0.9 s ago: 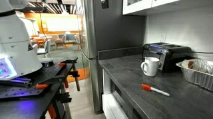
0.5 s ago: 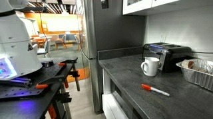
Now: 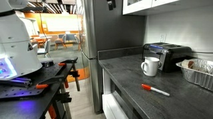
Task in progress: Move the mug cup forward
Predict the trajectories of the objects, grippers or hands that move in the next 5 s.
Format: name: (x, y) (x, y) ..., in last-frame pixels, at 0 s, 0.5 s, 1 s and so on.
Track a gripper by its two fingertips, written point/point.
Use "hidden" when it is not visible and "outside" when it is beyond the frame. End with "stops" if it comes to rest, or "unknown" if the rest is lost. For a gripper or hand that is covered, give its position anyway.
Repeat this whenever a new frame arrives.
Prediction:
white mug: (150, 66) (150, 66) (150, 66) (150, 66) (150, 66) (150, 66) (149, 65) (143, 62) (136, 64) (128, 64) (123, 65)
gripper: (112, 10)/(114, 8) (128, 30)/(130, 26) (144, 50)/(146, 44) (149, 60)/(150, 54) (150, 65)/(150, 60) (150, 66)/(150, 64) (150, 65)/(150, 64) (144, 60)/(144, 60) (138, 62)/(138, 61) (127, 63)/(127, 62) (122, 63)/(123, 62)

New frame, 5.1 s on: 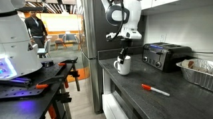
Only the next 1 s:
gripper: (122, 64)/(123, 63) (123, 66)/(124, 66) (125, 65)/(127, 62)

